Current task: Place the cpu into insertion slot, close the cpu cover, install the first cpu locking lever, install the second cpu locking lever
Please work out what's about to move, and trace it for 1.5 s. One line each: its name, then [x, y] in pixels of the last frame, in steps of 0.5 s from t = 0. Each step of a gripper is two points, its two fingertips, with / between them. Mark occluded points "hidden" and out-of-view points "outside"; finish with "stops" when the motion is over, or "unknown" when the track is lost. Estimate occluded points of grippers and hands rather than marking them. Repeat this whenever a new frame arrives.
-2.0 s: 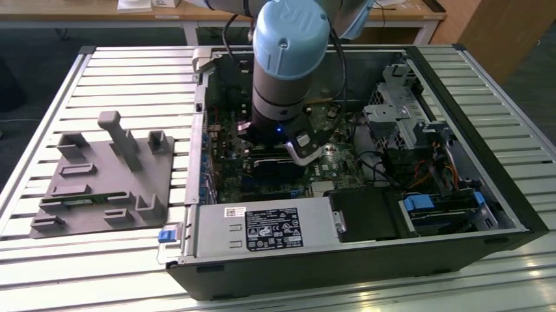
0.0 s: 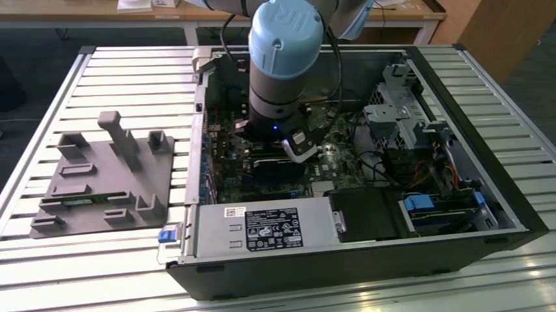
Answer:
gripper: [267, 149]/[266, 149] [267, 148]/[266, 148] [267, 143]/[267, 143] [267, 138]/[267, 138]

